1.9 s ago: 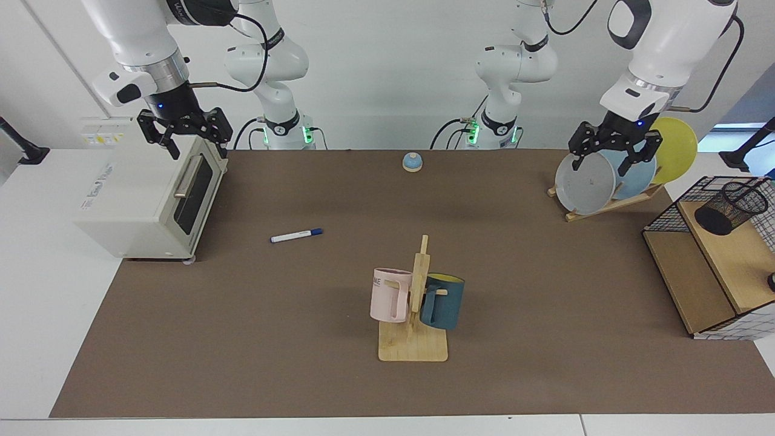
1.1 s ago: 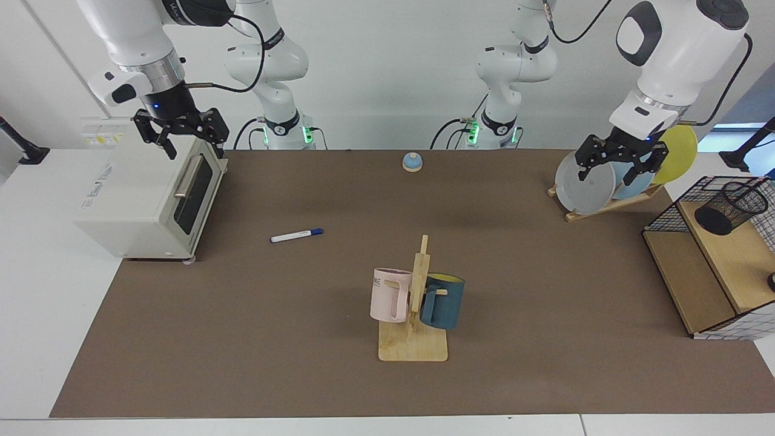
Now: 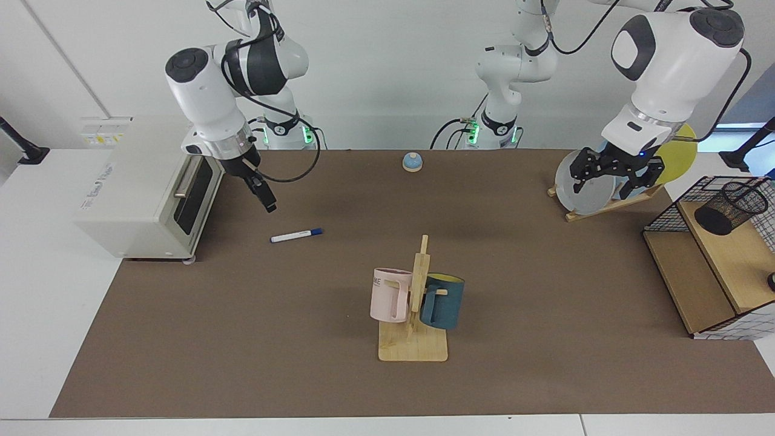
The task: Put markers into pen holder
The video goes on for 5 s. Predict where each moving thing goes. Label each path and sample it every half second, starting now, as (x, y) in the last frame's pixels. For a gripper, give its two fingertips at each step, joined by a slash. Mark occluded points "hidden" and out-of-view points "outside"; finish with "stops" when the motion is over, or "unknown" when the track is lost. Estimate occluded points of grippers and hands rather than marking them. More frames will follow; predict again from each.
white marker with blue cap: (297, 235) (297, 235) (297, 235) (297, 235) (297, 235) (298, 231) (317, 205) (385, 174) (428, 162) (452, 164) (459, 167)
robot's left gripper: (577, 191)/(621, 197) (571, 189)/(615, 202) (570, 183)/(608, 206) (578, 188)/(608, 215) (578, 190)/(605, 218) (578, 190)/(605, 218) (582, 193)/(607, 222) (571, 191)/(592, 221) (533, 170)/(552, 201) (494, 157)/(508, 186) (476, 150)/(488, 178)
robot's right gripper: (255, 188)/(272, 209) (265, 206)/(275, 232) (270, 220)/(279, 245) (272, 223)/(281, 248) (276, 230)/(283, 249) (281, 236)/(282, 241) (301, 209)/(303, 214) (364, 176)/(365, 181) (406, 171)/(406, 176) (437, 172)/(437, 177) (438, 175)/(438, 180)

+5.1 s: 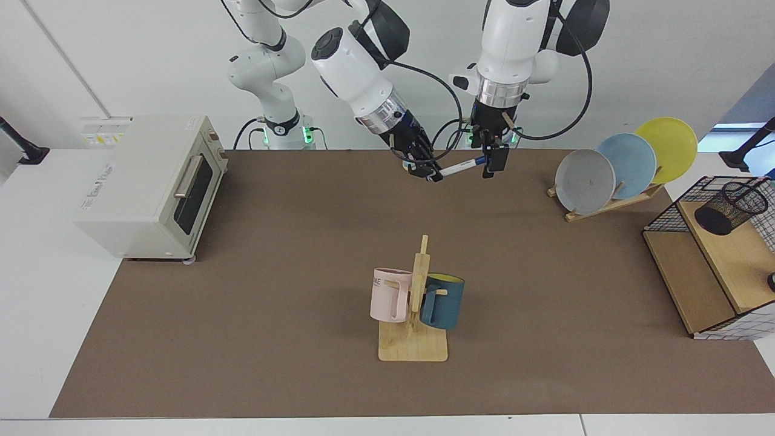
white marker with blue cap: (459, 167) (459, 167) (461, 166) (462, 167) (516, 181) (596, 186) (663, 177) (718, 161) (762, 158) (763, 178) (757, 191)
robot's left gripper: (475, 149)/(486, 177) (477, 159)/(482, 172) (480, 166)/(482, 169) (482, 166)/(483, 169) (532, 176)/(534, 179) (609, 178)/(613, 181) (672, 166)/(677, 167) (740, 143)/(746, 145) outside outside outside
robot's right gripper: (439, 174)/(439, 179) (440, 174)/(440, 179) (441, 172)/(441, 178) (419, 165)/(426, 189) (330, 172)/(355, 190) (251, 189)/(289, 195) (218, 181)/(259, 182) (210, 157)/(252, 158) (213, 148)/(254, 149) (210, 146)/(251, 147) (205, 145)/(246, 147)

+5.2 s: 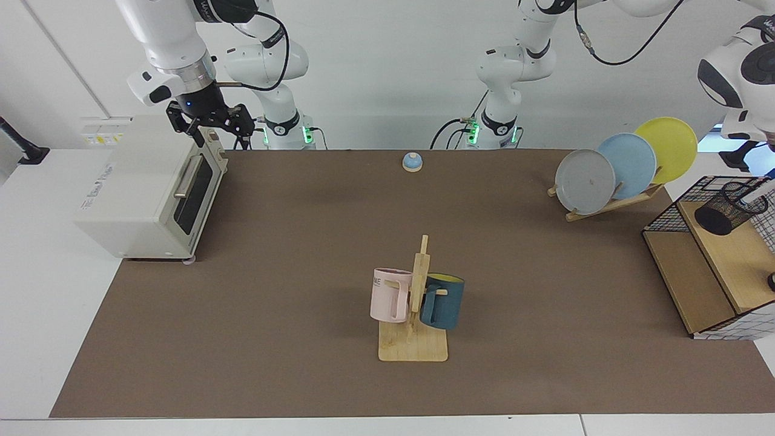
white marker with blue cap: (753, 195) (750, 210) (740, 200) (743, 207) (744, 209) (734, 199) (742, 201) stops
robot's left gripper: outside outside (735, 165)/outside (648, 191)/(693, 210) (575, 205)/(620, 213) (572, 195)/(614, 200) (580, 167)/(626, 170) (582, 164)/(625, 167) (581, 163)/(624, 167) (583, 167)/(628, 172) (580, 169)/(624, 174)

